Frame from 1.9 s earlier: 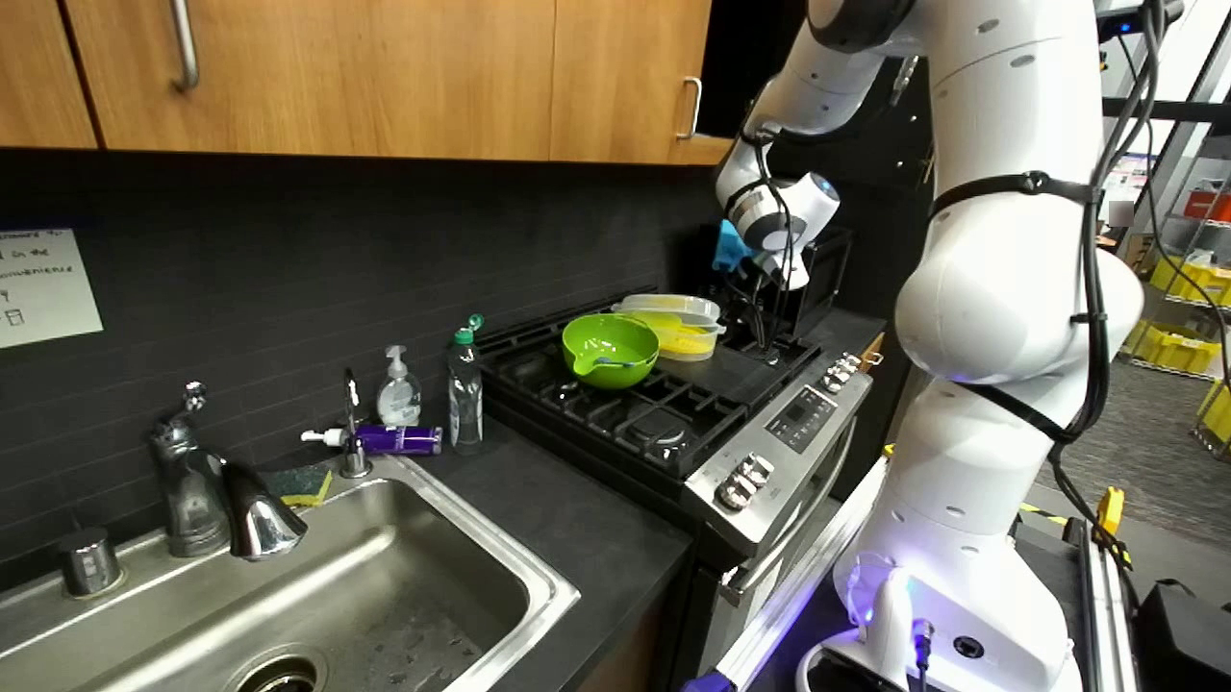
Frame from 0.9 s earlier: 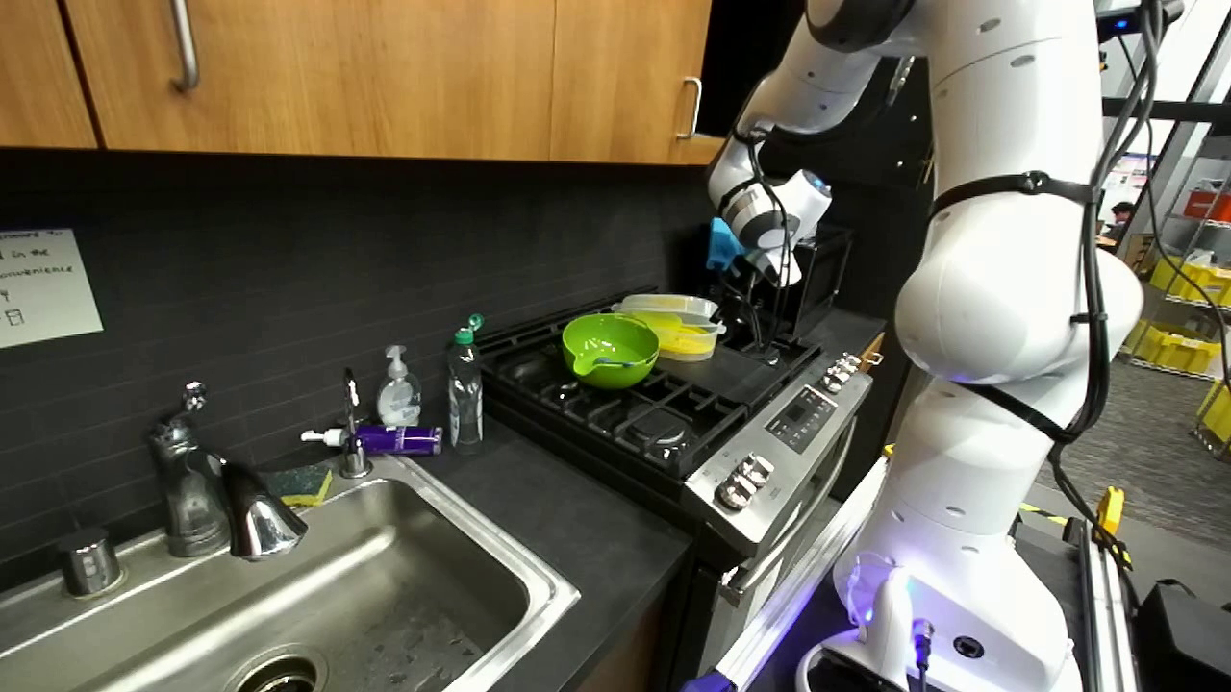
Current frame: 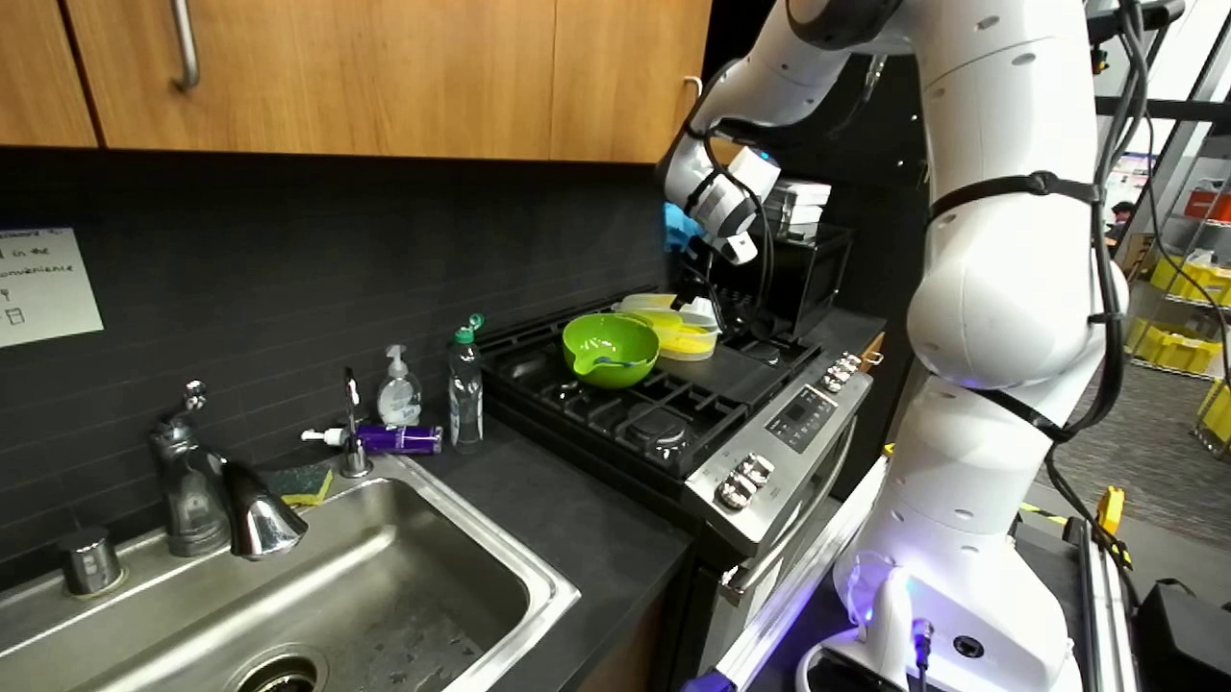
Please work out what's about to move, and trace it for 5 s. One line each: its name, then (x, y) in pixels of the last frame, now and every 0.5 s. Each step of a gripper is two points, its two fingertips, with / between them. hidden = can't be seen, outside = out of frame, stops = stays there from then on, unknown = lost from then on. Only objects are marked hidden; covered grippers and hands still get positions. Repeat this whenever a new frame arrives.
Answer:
gripper: (675, 308)/(674, 283) (689, 313)/(690, 289) (695, 317)/(696, 294) (693, 322)/(694, 298) (692, 322)/(693, 299) (689, 315)/(690, 294) (687, 310)/(689, 290) (688, 304)/(690, 286) (694, 298)/(696, 282) (705, 292)/(707, 279) (711, 283)/(713, 272)

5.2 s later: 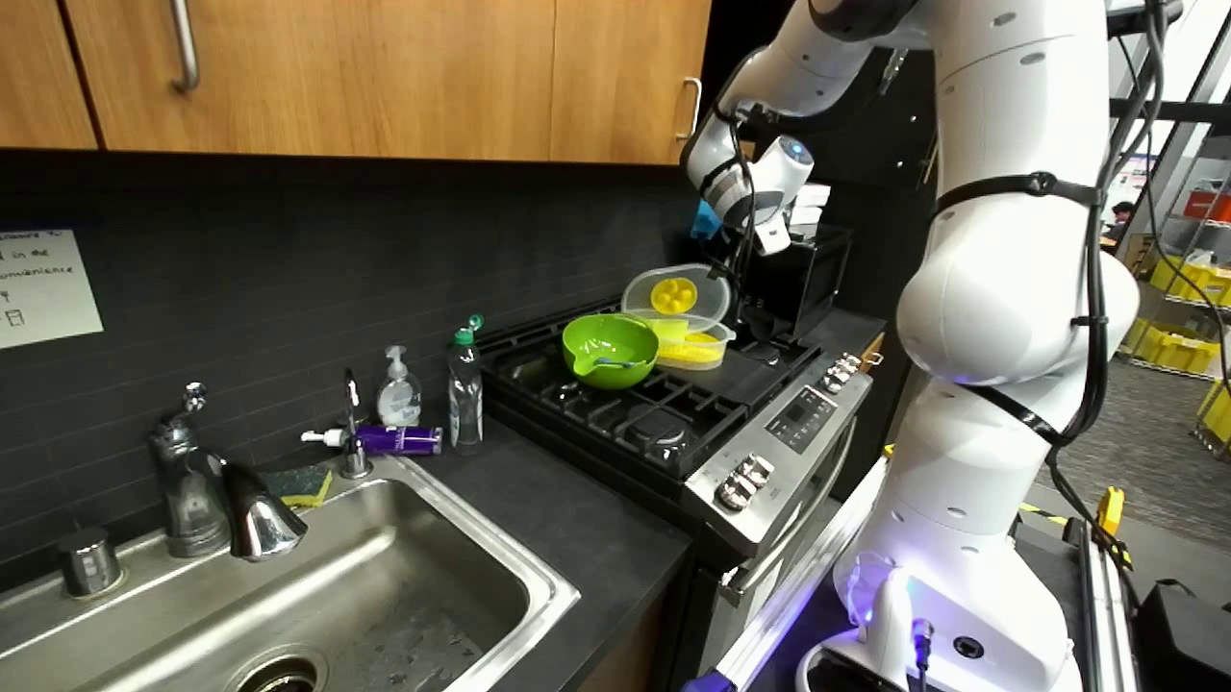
clear plastic lid with yellow center: (675, 296) (684, 297) (692, 297) (701, 289) (722, 273) (746, 259) (759, 265) (755, 277) (757, 280) (762, 280) (772, 327)
gripper: (712, 277)/(714, 269) (717, 268)/(718, 263) (717, 267)/(718, 263) (729, 258)/(730, 255) (751, 238)/(753, 235) (780, 222)/(782, 218) (796, 232)/(798, 229) (787, 248)/(790, 245) (794, 250)/(797, 247) (795, 245)/(799, 240) (790, 253)/(805, 234)

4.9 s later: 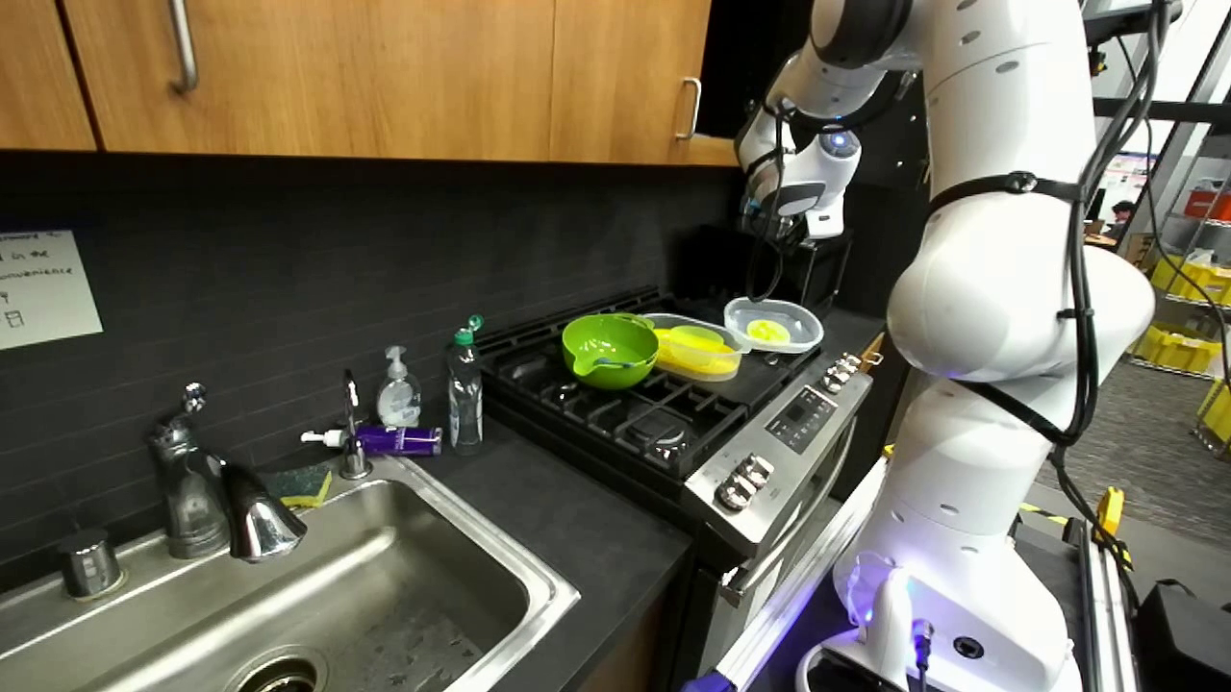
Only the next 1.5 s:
gripper: (791, 252)/(804, 235) (778, 249)/(799, 221) (762, 233)/(780, 205) (760, 263)/(769, 235)

